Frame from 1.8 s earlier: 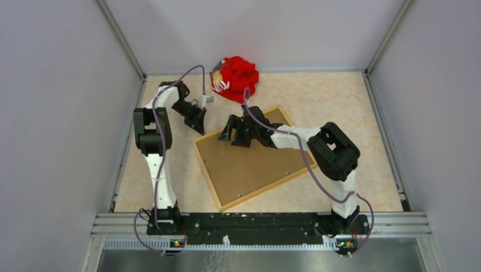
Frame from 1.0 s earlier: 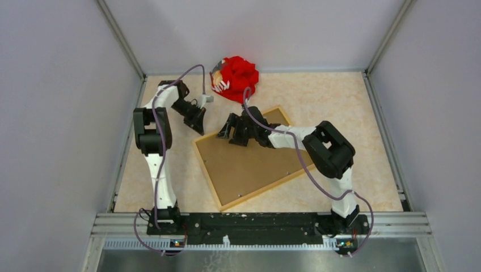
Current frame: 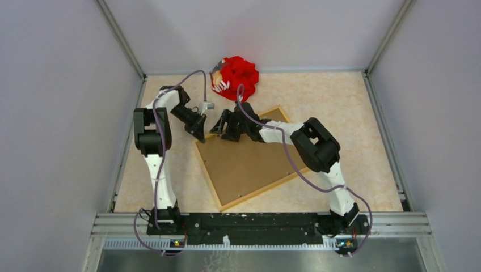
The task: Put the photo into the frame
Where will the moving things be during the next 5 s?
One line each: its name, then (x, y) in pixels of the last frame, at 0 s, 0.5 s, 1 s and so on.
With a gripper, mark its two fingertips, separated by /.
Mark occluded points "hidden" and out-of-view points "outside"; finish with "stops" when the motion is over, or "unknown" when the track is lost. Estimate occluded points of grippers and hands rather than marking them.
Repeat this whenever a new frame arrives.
robot's left gripper: (204, 142)/(204, 142) (205, 135)/(205, 135) (205, 141)/(205, 141) (203, 133)/(205, 134) (202, 130)/(202, 130) (204, 135)/(204, 135) stops

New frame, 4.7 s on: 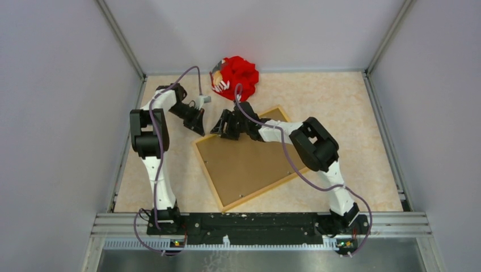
robot's left gripper: (205, 135)/(205, 135) (205, 135)/(205, 135) (205, 135)/(205, 135) (204, 135)/(204, 135) (231, 120)/(234, 124) (238, 115)/(241, 117) (239, 119)/(240, 121) stops
robot's right gripper: (211, 133)/(220, 136) (210, 131)/(219, 135) (210, 131)/(219, 135) (229, 124)/(239, 130) (259, 111)/(269, 117) (258, 114)/(267, 119) (257, 111)/(266, 117) stops

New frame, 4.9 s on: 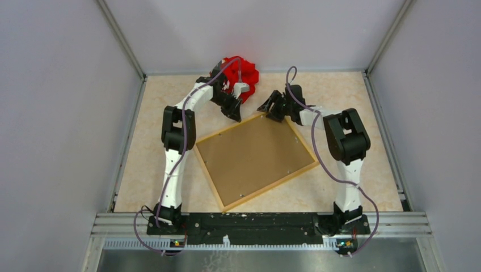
yellow wooden picture frame: (253, 154) (253, 154) (253, 154) (253, 153) (252, 154) (249, 156) (250, 157) (255, 154) (248, 150) (237, 152) (236, 152)
robot's left gripper: (239, 120)/(241, 121) (239, 120)/(241, 122) (239, 120)/(240, 122) (233, 121)/(234, 122) (210, 131)/(212, 133) (205, 138)/(207, 141) (206, 154)/(208, 157) (216, 168)/(217, 171) (227, 175)/(229, 179) (219, 123)/(223, 131) (171, 123)/(177, 125)
robot's right gripper: (259, 110)/(266, 116) (256, 110)/(263, 116) (254, 109)/(261, 116) (257, 106)/(270, 114) (286, 150)/(302, 159) (282, 159)/(298, 171) (279, 131)/(292, 142) (270, 112)/(283, 123) (246, 105)/(260, 113) (259, 108)/(276, 115) (285, 152)/(303, 161)

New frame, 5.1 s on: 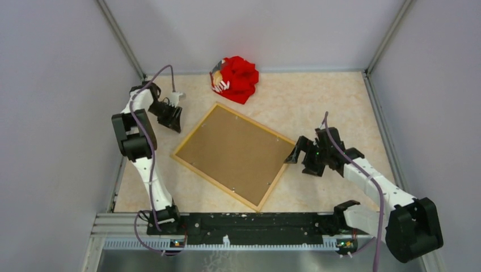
yellow wooden picture frame: (236, 152) (240, 154) (252, 155) stops
robot's left gripper: (175, 130)/(180, 132) (185, 142)/(189, 145) (195, 158)/(198, 161) (199, 154)/(200, 154) (201, 154)/(201, 155) (200, 155)/(201, 155) (200, 155)/(201, 155) (200, 155)/(201, 155) (200, 154)/(201, 155) (192, 148)/(198, 151) (187, 152)/(195, 161)
robot's right gripper: (285, 161)/(302, 170) (279, 149)/(295, 159) (289, 134)/(307, 144) (254, 128)/(268, 134) (216, 134)/(228, 140) (204, 137)/(215, 143) (201, 137)/(212, 143) (200, 136)/(209, 142) (199, 136)/(210, 142) (228, 159)/(240, 154) (244, 193)/(250, 185)

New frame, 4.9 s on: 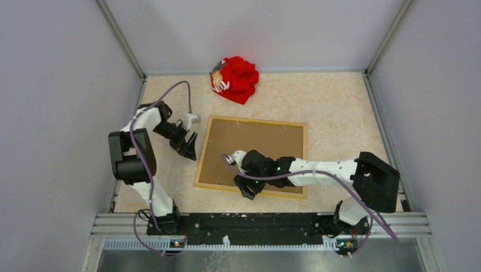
yellow wooden picture frame: (253, 155) (253, 156) (258, 148) (258, 140) (257, 139) (255, 138) (254, 135) (251, 133) (248, 125) (264, 124) (263, 140)
robot's left gripper: (188, 151)/(196, 159) (184, 149)/(193, 160) (185, 142)/(192, 159) (199, 136)/(199, 158) (211, 134)/(209, 140) (211, 132)/(210, 135) (210, 128)/(209, 132) (209, 124)/(209, 128) (203, 99)/(210, 122) (201, 96)/(211, 119) (201, 105)/(211, 126)
robot's right gripper: (243, 193)/(251, 183) (242, 192)/(243, 189) (241, 178)/(241, 177) (233, 153)/(233, 153) (231, 153)/(231, 152) (233, 151)/(241, 142) (247, 158)/(256, 143) (255, 147)/(257, 142) (241, 117)/(244, 114) (268, 108)/(272, 107) (286, 138)/(289, 139)

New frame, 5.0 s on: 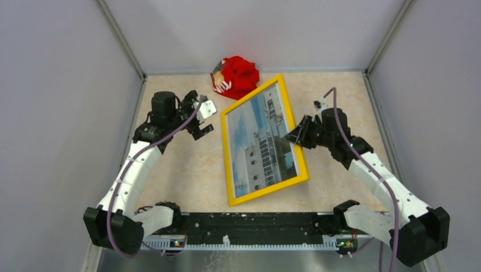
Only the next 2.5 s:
yellow wooden picture frame: (263, 140) (257, 148) (255, 152) stops
robot's left gripper: (201, 105)/(211, 126) (190, 113)/(203, 130) (186, 124)/(200, 136) (182, 121)/(197, 131) (182, 136)/(199, 139) (184, 140)/(202, 144)
robot's right gripper: (286, 137)/(289, 138) (284, 151)/(287, 153) (284, 154)/(292, 156) (301, 134)/(321, 139) (340, 134)/(363, 144) (330, 135)/(352, 141)

